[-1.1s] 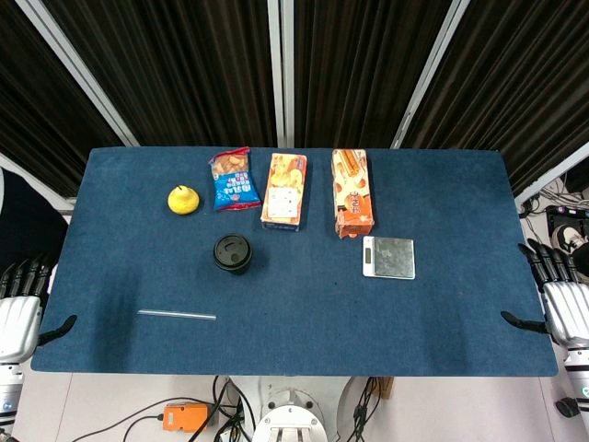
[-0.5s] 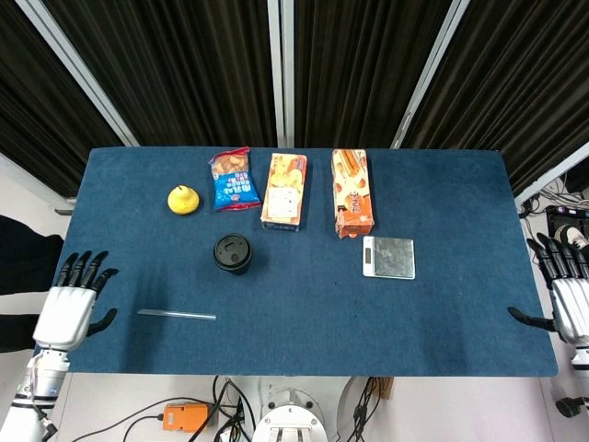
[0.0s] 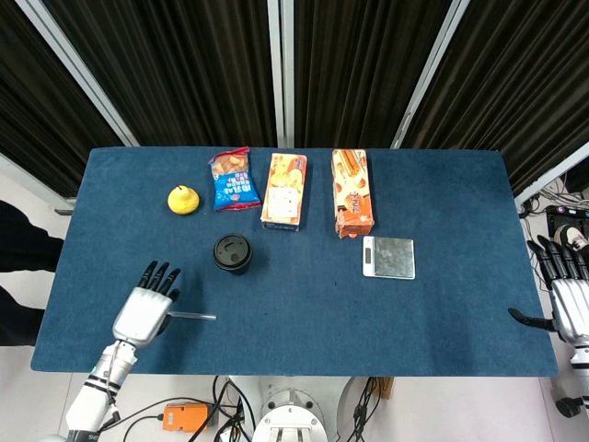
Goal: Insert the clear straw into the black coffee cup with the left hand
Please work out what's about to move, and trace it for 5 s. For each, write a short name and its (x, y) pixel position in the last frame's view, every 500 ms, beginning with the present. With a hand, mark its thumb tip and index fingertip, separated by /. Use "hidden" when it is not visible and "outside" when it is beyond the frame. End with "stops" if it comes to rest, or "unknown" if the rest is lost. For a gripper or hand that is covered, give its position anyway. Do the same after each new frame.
clear straw: (177, 315) (177, 315) (175, 313) (173, 310) (186, 277) (212, 235) (229, 231) (232, 236) (235, 244) (237, 252) (237, 254)
left robot hand: (168, 318)/(178, 291) (178, 316)/(194, 299) (182, 315)/(196, 298) (183, 314)/(191, 294) (194, 279)/(193, 259) (213, 234)/(203, 213) (228, 230)/(221, 212) (230, 237)/(225, 220) (235, 245)/(230, 229) (235, 248)/(232, 224) (172, 248)/(169, 215)
right robot hand: (509, 309)/(527, 241) (507, 309)/(525, 241) (505, 309)/(523, 242) (504, 311)/(521, 243) (497, 316)/(509, 248) (489, 320)/(494, 254) (487, 321)/(492, 255) (487, 321)/(492, 255) (487, 321)/(493, 255) (486, 321)/(492, 254) (497, 315)/(509, 248)

